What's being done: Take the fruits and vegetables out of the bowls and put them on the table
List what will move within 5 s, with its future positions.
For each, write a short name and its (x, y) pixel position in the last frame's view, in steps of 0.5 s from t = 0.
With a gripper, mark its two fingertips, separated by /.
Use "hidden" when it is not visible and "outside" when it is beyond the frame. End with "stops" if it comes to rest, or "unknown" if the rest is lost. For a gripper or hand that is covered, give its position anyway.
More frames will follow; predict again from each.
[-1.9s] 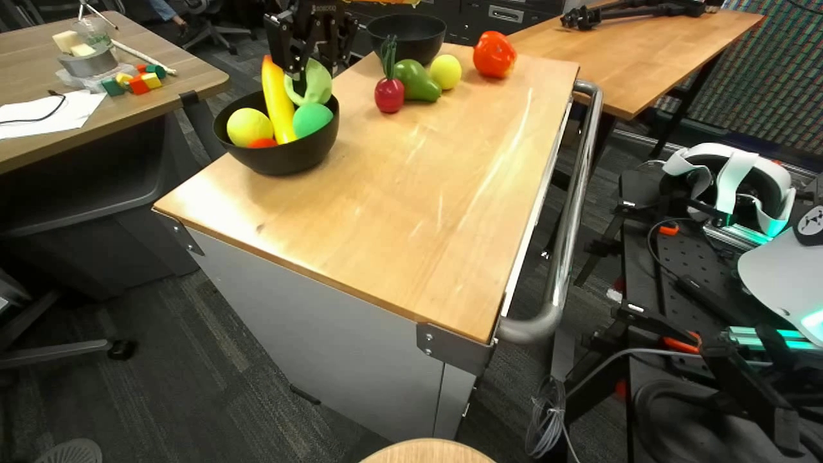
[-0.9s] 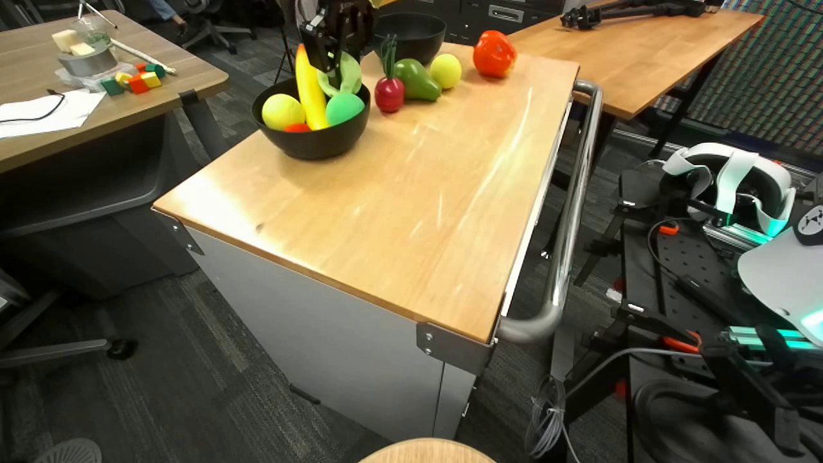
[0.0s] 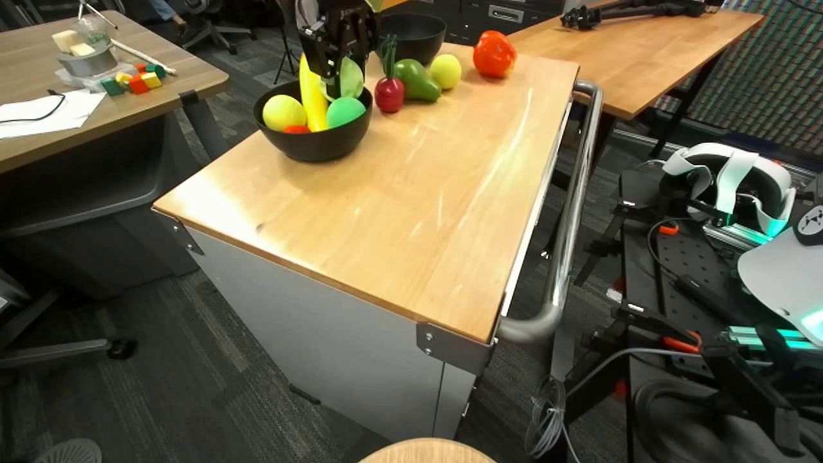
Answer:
pale green cabbage: (342, 80) (340, 80) (338, 79) (329, 74) (330, 71) (374, 126) (393, 151) (414, 166) (426, 166) stops
gripper: (357, 83)/(335, 97) (357, 79)/(331, 98) (356, 79)/(328, 98) (344, 77)/(326, 89) (333, 66)/(323, 74) (386, 135)/(383, 142) (410, 149)/(404, 165) (383, 71)/(357, 93) outside (369, 13)/(320, 14) (367, 28)/(323, 48)

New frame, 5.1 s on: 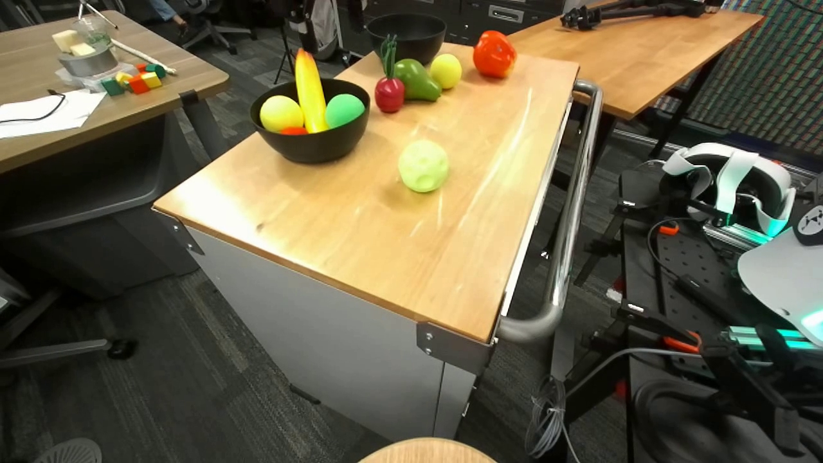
black bowl: (310, 121) (310, 121) (310, 121) (305, 122) (292, 124) (285, 124) stops
yellow banana: (310, 94) (310, 94) (310, 94) (303, 92) (286, 87) (278, 88) (279, 96) stops
green egg-shaped fruit: (345, 113) (345, 113) (345, 113) (340, 112) (326, 115) (321, 114) stops
yellow lemon: (280, 114) (280, 114) (280, 114) (277, 117) (260, 119) stops
red strawberry: (292, 136) (292, 136) (292, 136) (291, 138) (279, 141) stops
gripper: (357, 32)/(315, 52) (338, 47)/(294, 62) (322, 64)/(288, 74) (309, 70)/(291, 75) (292, 62)/(273, 66) outside outside outside (293, 68)/(256, 75) (308, 73)/(255, 89) (294, 90)/(261, 99)

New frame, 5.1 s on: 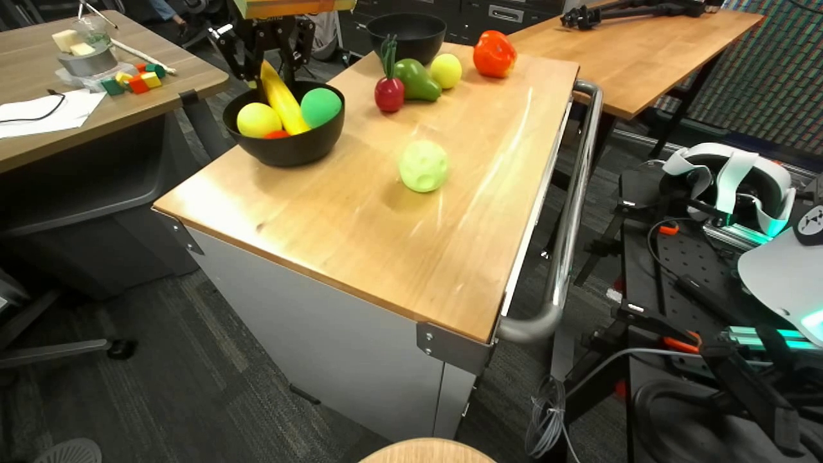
black bowl: (284, 123) (272, 122) (266, 123) stops
yellow banana: (279, 96) (268, 95) (247, 62) (272, 28) (360, 23) (433, 48) (457, 89) (460, 115) (453, 126) (446, 138) (445, 140)
green egg-shaped fruit: (320, 108) (308, 106) (299, 114) stops
gripper: (291, 93)/(262, 101) (278, 95)/(256, 101) (242, 52)/(218, 59) outside outside/(332, 5) (412, 23)/(404, 41) (432, 84)/(427, 102) (442, 98)/(437, 123) (418, 69)/(409, 111) (345, 8)/(314, 36) (336, 17)/(304, 44)

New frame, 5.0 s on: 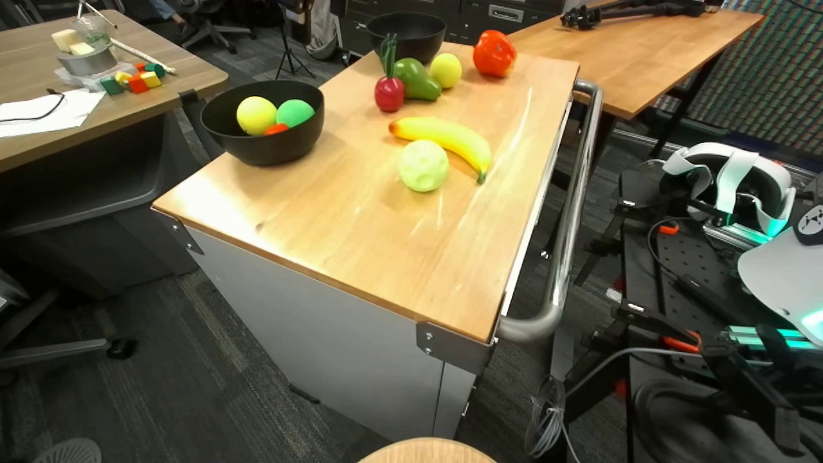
green egg-shaped fruit: (294, 118) (294, 118) (294, 118) (295, 118) (294, 116) (277, 96) (326, 34) (376, 82) (380, 136) (367, 145) (355, 153)
yellow lemon: (257, 116) (257, 116) (257, 116) (257, 117) (257, 117) (259, 117) (284, 114) (296, 116) stops
gripper: (336, 17)/(304, 44) (330, 53)/(299, 81) (305, 85)/(273, 116) (300, 101)/(273, 131) (300, 115)/(282, 135) (272, 98)/(254, 114) (322, 35)/(305, 49) (361, 93)/(354, 112) (368, 147)/(366, 170) (362, 156)/(363, 187) (310, 89)/(295, 131)

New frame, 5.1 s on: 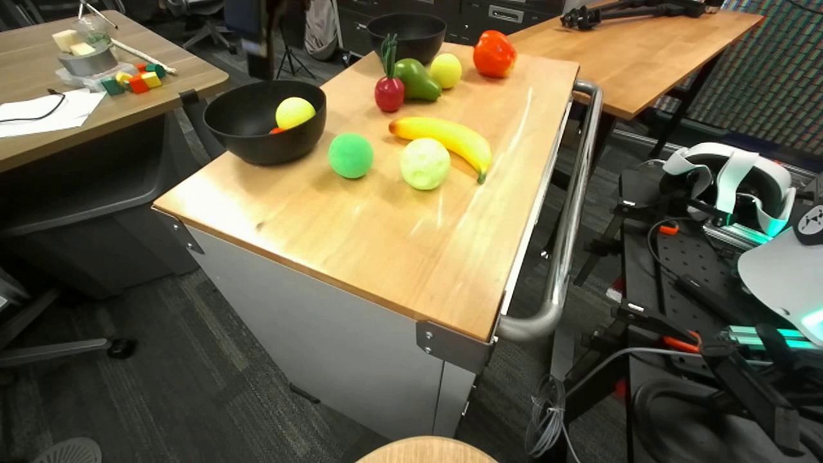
black bowl: (265, 122) (265, 122) (265, 122) (265, 122) (271, 125) (274, 126) (281, 126) (295, 122) stops
yellow lemon: (296, 116) (296, 116) (296, 116) (296, 116) (301, 118) (307, 120) (316, 121) (328, 116) (331, 113) (321, 125) (287, 128)
red strawberry: (279, 139) (279, 139) (279, 139) (279, 139) (279, 141) (284, 142) (290, 141) (299, 133) (303, 125) (292, 118) (264, 106)
gripper: (294, 50)/(266, 82) (288, 32)/(250, 50) (264, 70)/(224, 93) (268, 95)/(230, 120) (291, 113)/(258, 140) (301, 124)/(271, 156) (301, 109)/(274, 145) (307, 115)/(292, 136) (322, 98)/(300, 131) (304, 110)/(292, 127) (255, 70)/(238, 87)

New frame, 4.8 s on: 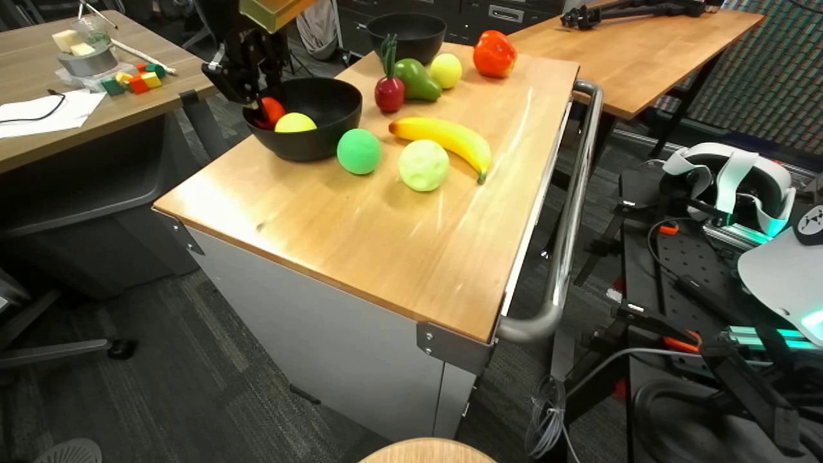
black bowl: (302, 120) (296, 120) (293, 121) (293, 121) (293, 121) (293, 121) (290, 120) (282, 120) stops
yellow lemon: (294, 130) (279, 126) (309, 126) (278, 127) (275, 123) (274, 128) (272, 129) (268, 127) (267, 127) (322, 117) (376, 107)
red strawberry: (269, 112) (263, 99) (315, 111) (307, 118) (310, 117) (306, 117) (301, 115) (289, 113) (270, 114) (275, 115) (280, 115)
gripper: (279, 101)/(264, 118) (267, 24)/(246, 39) (380, 61)/(360, 71) (411, 79)/(374, 93) (412, 80)/(371, 97) (361, 46)/(312, 61) (312, 99)/(267, 115) (289, 133)/(244, 148) (285, 142)/(253, 152) (286, 114)/(255, 121) (348, 71)/(318, 77)

